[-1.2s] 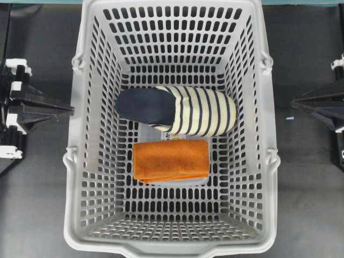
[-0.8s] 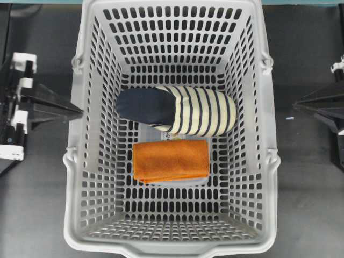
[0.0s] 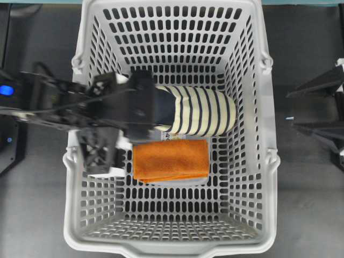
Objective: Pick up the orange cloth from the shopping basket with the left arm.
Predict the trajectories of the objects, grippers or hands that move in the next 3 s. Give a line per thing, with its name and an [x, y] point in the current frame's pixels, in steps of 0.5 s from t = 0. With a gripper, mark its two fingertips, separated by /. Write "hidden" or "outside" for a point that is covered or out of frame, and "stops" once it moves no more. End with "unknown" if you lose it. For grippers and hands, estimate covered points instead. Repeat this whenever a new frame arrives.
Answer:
orange cloth: [171, 161] [171, 161] [171, 161] [171, 161] [176, 153] [177, 143] [175, 140]
left gripper: [118, 101]/[113, 155] [156, 117]/[152, 165] [163, 136]/[162, 168] [161, 150]/[161, 158] [161, 138]/[161, 146] [160, 126]/[159, 134] [158, 121]/[157, 130]

